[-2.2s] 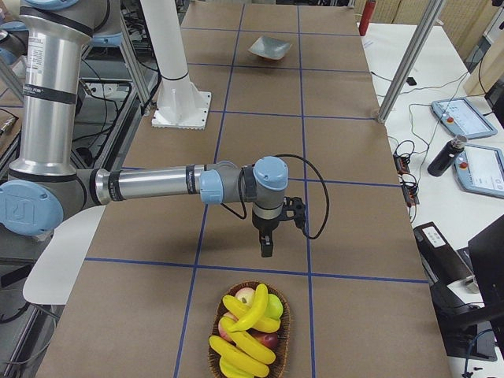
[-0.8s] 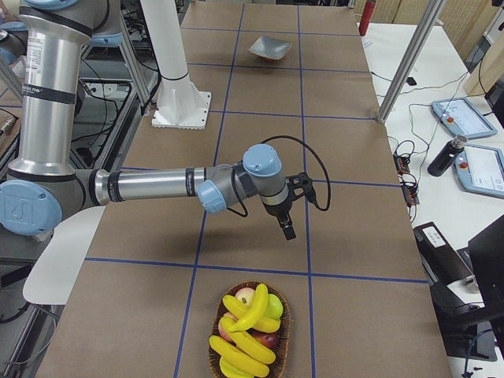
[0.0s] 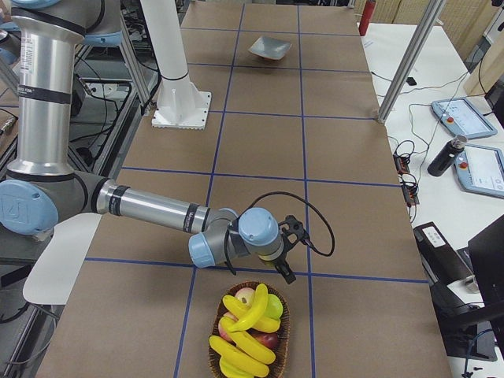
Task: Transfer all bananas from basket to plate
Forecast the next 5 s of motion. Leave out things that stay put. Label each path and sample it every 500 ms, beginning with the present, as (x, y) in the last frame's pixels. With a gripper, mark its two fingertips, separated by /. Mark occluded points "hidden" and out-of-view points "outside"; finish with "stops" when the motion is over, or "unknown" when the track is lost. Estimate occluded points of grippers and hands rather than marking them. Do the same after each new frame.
yellow banana: (252, 311) (252, 311) (252, 311) (251, 310) (255, 304) (269, 286) (289, 253) (307, 207) (315, 136) (312, 110) (308, 88)
robot's left gripper: outside outside outside outside outside outside outside outside outside/(300, 4) (305, 15)/(302, 17) (302, 30)/(304, 28)
robot's right gripper: (271, 265)/(289, 289) (260, 284)/(278, 307) (245, 297)/(261, 319) (248, 307)/(259, 322) (253, 305)/(261, 317) (270, 293)/(278, 305) (298, 247)/(304, 260) (312, 187)/(317, 198) (312, 135)/(315, 145) (306, 98)/(308, 108) (292, 72)/(293, 81)

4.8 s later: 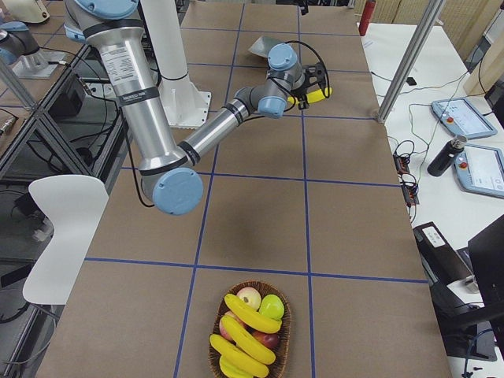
yellow banana: (311, 97) (305, 80) (300, 62) (297, 53) (296, 51) (295, 50) (295, 50) (295, 50) (293, 48) (283, 42) (278, 42)
robot's left gripper: (304, 22)/(304, 23) (299, 35)/(305, 32) (292, 47)/(300, 42) (291, 52)/(302, 44) (291, 54)/(302, 46) (293, 54)/(298, 50) (294, 54)/(299, 51) (294, 55)/(299, 52) (287, 52)/(291, 50) (279, 43)/(281, 44) (277, 42)/(278, 44)
robot's right gripper: (299, 83)/(300, 92) (288, 65)/(289, 73) (287, 57)/(288, 66) (287, 53)/(288, 62) (287, 51)/(288, 59) (285, 51)/(286, 59) (282, 48)/(283, 61) (279, 50)/(281, 70) (290, 75)/(291, 94) (295, 104)/(297, 121) (293, 130)/(299, 147)

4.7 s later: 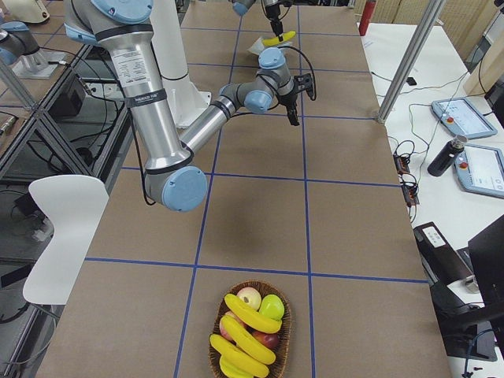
yellow banana: (279, 39) (277, 46) stops
robot's left gripper: (278, 42)/(279, 43) (277, 43)/(277, 45) (276, 38)/(276, 42) (277, 31)/(276, 34) (277, 31)/(274, 33) (276, 30)/(271, 33) stops
robot's right gripper: (294, 117)/(298, 134) (291, 142)/(298, 159) (281, 166)/(291, 184) (263, 206)/(273, 228) (252, 264)/(258, 293) (255, 292)/(256, 324) (258, 298)/(255, 330) (257, 303)/(253, 336) (265, 296)/(262, 326) (260, 301)/(257, 331) (260, 305)/(259, 325)

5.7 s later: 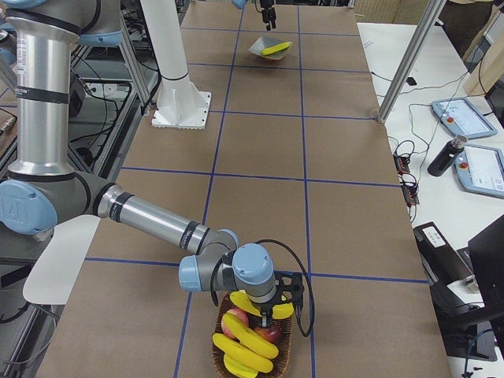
yellow banana: (261, 307) (275, 286) (284, 224) (291, 157) (299, 89) (295, 67) (288, 56) (285, 54) (283, 53) stops
robot's left gripper: (273, 31)/(268, 33) (276, 33)/(270, 34) (281, 39)/(276, 38) (278, 46)/(275, 40) (275, 49)/(272, 42) (266, 54)/(262, 46) (261, 57)/(257, 48) (260, 57)/(256, 49) (260, 57)/(257, 51) stops
robot's right gripper: (270, 303)/(270, 319) (292, 268)/(291, 283) (314, 185)/(312, 197) (319, 119)/(316, 130) (304, 78)/(302, 87) (293, 58)/(292, 68) (288, 51)/(287, 61) (284, 48)/(283, 58) (282, 48)/(282, 58) stops

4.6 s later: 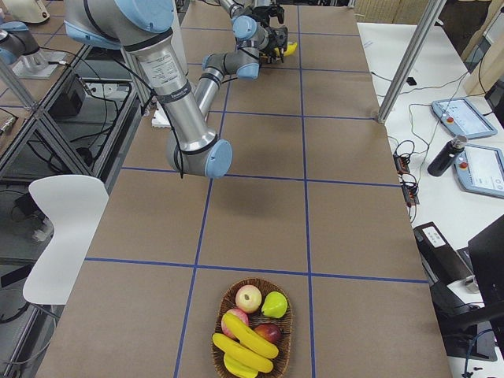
yellow banana: (280, 52) (280, 52) (279, 51) (278, 44) (278, 30) (271, 28) (269, 40) (269, 45) stops
robot's left gripper: (260, 57)/(257, 51) (260, 57)/(258, 53) (263, 56)/(261, 52) (268, 48)/(268, 46) (266, 36)/(268, 36) (260, 36)/(262, 37) (259, 39)/(260, 40) (260, 36)/(261, 38) stops
robot's right gripper: (279, 47)/(278, 57) (279, 48)/(279, 58) (281, 48)/(281, 68) (294, 80)/(294, 100) (297, 110)/(300, 129) (300, 128)/(305, 147) (298, 144)/(305, 164) (299, 154)/(307, 175) (298, 198)/(309, 220) (287, 259)/(301, 285) (260, 303)/(270, 332)

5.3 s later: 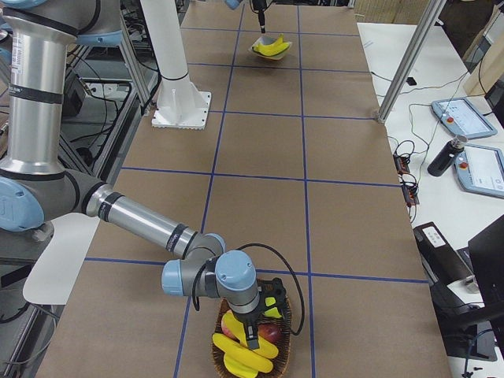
yellow banana: (250, 337) (250, 337) (250, 337) (250, 339) (250, 340) (250, 341) (250, 341) (250, 341) (254, 340) (258, 338) (262, 337)
robot's right gripper: (251, 310)/(256, 341) (253, 315)/(253, 347) (252, 319)/(253, 346) (252, 325)/(254, 344) (256, 333)/(258, 344) (263, 338)/(263, 338) (262, 329)/(266, 345) (250, 327)/(256, 358) (249, 325)/(256, 353) (254, 335)/(261, 352) (262, 333)/(268, 348)

